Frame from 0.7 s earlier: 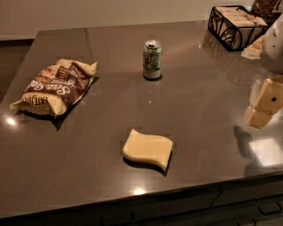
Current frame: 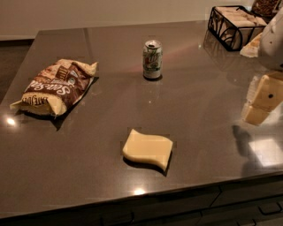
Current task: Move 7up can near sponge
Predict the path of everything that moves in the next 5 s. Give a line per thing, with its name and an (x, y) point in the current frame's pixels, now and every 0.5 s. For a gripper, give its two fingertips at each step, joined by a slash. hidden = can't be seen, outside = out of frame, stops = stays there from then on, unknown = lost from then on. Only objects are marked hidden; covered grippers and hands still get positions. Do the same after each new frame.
robot gripper: (248, 121)/(242, 53) (219, 105)/(221, 52) (190, 90)/(200, 51) (166, 76)/(180, 48) (155, 66)/(168, 45) (146, 60)/(160, 44) (142, 58)/(156, 45) (141, 57)/(153, 47) (145, 56)/(150, 49) (144, 59)/(148, 50) (141, 65)/(144, 53)

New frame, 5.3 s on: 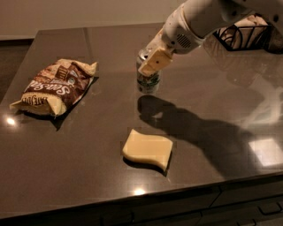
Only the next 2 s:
7up can: (148, 71) (148, 83) (148, 92) (147, 99) (147, 106)
robot gripper: (141, 72)/(143, 59) (141, 86)/(143, 69) (141, 96)/(143, 77) (141, 103)/(142, 83) (141, 111)/(142, 89)

